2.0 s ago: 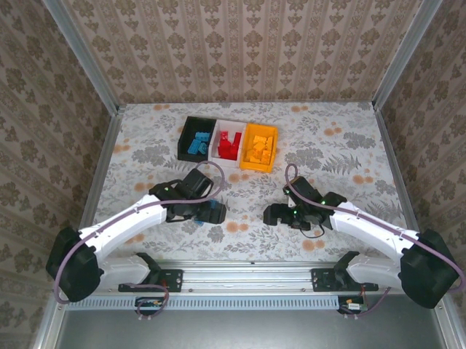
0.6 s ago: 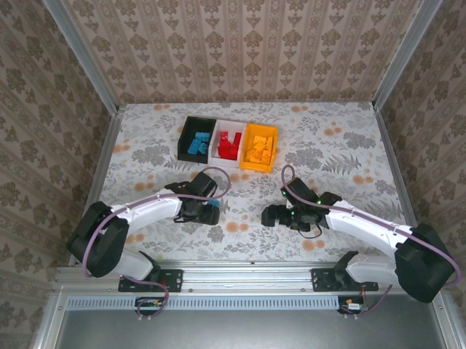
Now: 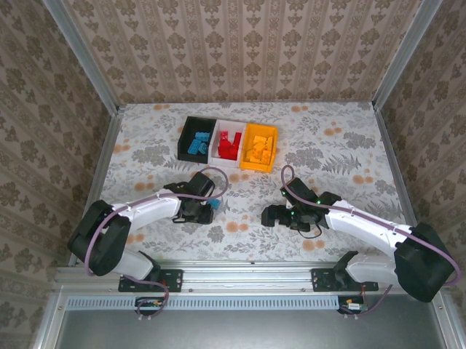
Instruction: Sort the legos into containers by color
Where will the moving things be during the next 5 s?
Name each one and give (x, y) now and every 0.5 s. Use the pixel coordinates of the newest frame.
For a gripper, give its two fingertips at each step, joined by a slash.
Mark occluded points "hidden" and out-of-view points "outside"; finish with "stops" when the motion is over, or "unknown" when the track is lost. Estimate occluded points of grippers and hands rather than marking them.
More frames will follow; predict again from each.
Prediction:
small blue lego brick: hidden hidden (205, 185) (200, 156) (199, 134) (199, 120) (201, 122) (204, 128) stops
robot's left gripper: (202, 218)/(208, 219) (202, 217)/(208, 218) (203, 198)/(208, 198) (202, 168)/(205, 166) (198, 122)/(199, 118) (200, 120)/(200, 115) (202, 124)/(202, 119) (203, 133)/(204, 124) (199, 133)/(201, 123) (184, 143)/(198, 134) (191, 185)/(216, 190)
robot's right gripper: (265, 222)/(289, 225) (264, 222)/(288, 225) (264, 222)/(288, 226) (261, 224)/(285, 226) (251, 219)/(275, 221) (244, 219)/(269, 220) (245, 220)/(269, 221) (244, 221)/(269, 221) (243, 222)/(268, 221) (247, 220)/(272, 219) (249, 218)/(274, 217)

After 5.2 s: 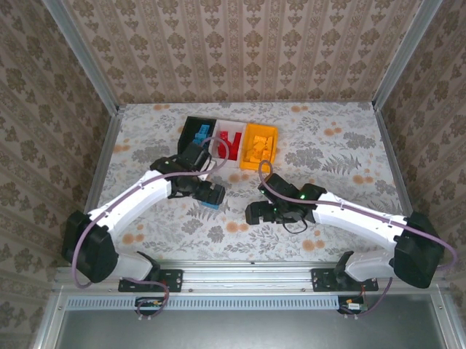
long blue lego brick: (210, 202) hidden hidden hidden hidden hidden hidden (192, 118) (192, 122) (191, 127) (193, 132)
robot's left gripper: (194, 189)/(218, 197) (195, 195)/(219, 205) (197, 202)/(220, 211) (201, 202)/(222, 209) (206, 203)/(221, 208) (207, 198)/(221, 198) (208, 181)/(217, 174) (198, 129)/(201, 117) (192, 123)/(196, 111) (190, 132)/(197, 121) (188, 133)/(200, 116)
robot's right gripper: (251, 217)/(277, 216) (255, 217)/(280, 216) (253, 218)/(278, 218) (252, 220)/(277, 220) (252, 221)/(277, 220) (251, 221)/(277, 220) (250, 222)/(275, 222) (249, 222)/(274, 222) (249, 221)/(274, 221) (247, 198)/(272, 197) (256, 192)/(281, 193)

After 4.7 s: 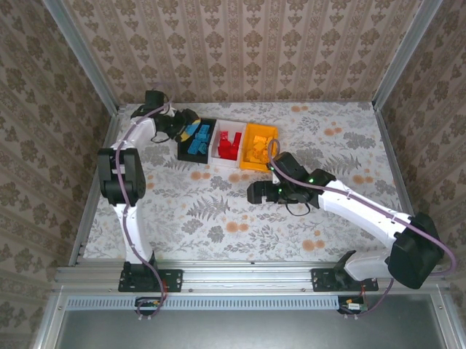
robot's left gripper: (190, 134)/(199, 122) (186, 133)/(199, 116) (133, 129)/(151, 115) (128, 153)/(150, 141) (130, 156)/(155, 149) (130, 151)/(159, 153) (130, 162)/(159, 163) (128, 172)/(156, 169) (130, 170)/(156, 165) (139, 166)/(163, 165) (138, 166)/(163, 165)
robot's right gripper: (252, 196)/(276, 195) (258, 191)/(283, 192) (269, 178)/(294, 180) (292, 143)/(318, 148) (310, 140)/(339, 142) (316, 136)/(348, 130) (326, 137)/(359, 135) (321, 156)/(349, 156) (315, 154)/(341, 156) (317, 154)/(344, 156) (317, 158)/(343, 160)

